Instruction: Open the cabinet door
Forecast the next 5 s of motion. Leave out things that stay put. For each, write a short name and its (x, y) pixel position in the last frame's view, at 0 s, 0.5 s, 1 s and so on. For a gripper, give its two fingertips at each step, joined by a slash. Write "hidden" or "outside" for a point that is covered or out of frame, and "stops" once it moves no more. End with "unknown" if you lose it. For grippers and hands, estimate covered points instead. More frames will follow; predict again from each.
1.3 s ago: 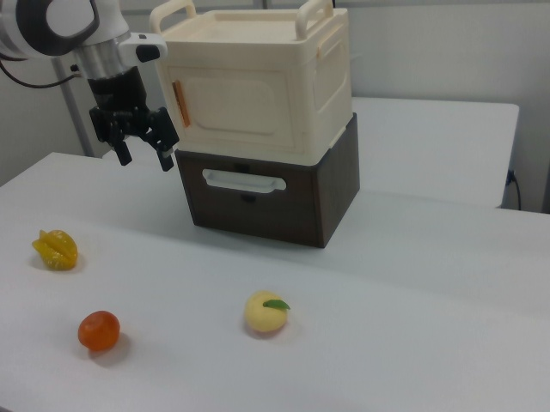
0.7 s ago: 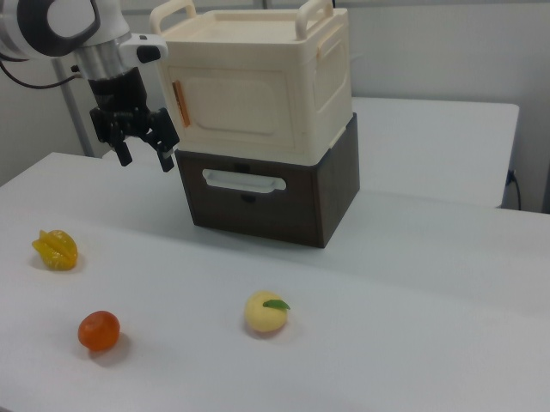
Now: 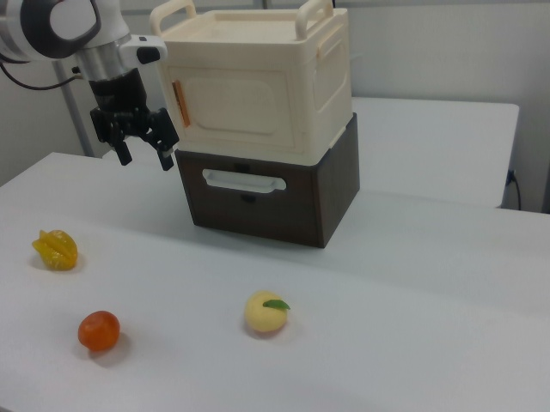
cream cabinet door with orange handle: (234, 107) (234, 107) (234, 107) (234, 107) (234, 107) (234, 107) (234, 107) (230, 110) (227, 112) (225, 114) (224, 118)
gripper: (168, 168)/(130, 164) (175, 141)/(138, 137) (185, 112)/(148, 109) (187, 100)/(156, 98) (189, 94)/(167, 93) (184, 92)/(174, 92) (179, 93)/(174, 93) (170, 101)/(164, 101) (170, 120)/(146, 118) (157, 92)/(126, 90) (169, 64)/(140, 60)

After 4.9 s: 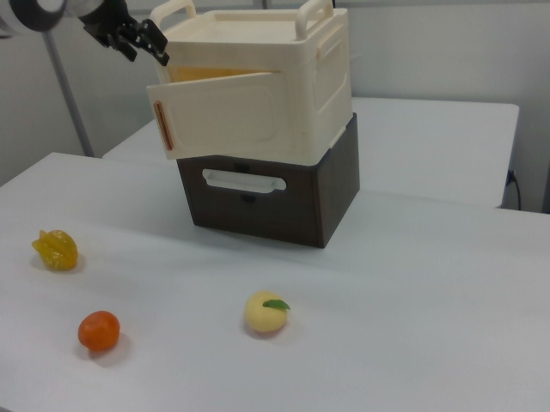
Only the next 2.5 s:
cream cabinet door with orange handle: (223, 116) (226, 124) (229, 131) (243, 137) (261, 141) (271, 143)
gripper: (165, 62)/(135, 58) (172, 84)/(143, 79) (157, 112)/(128, 109) (157, 143)/(123, 138) (163, 176)/(129, 169) unknown

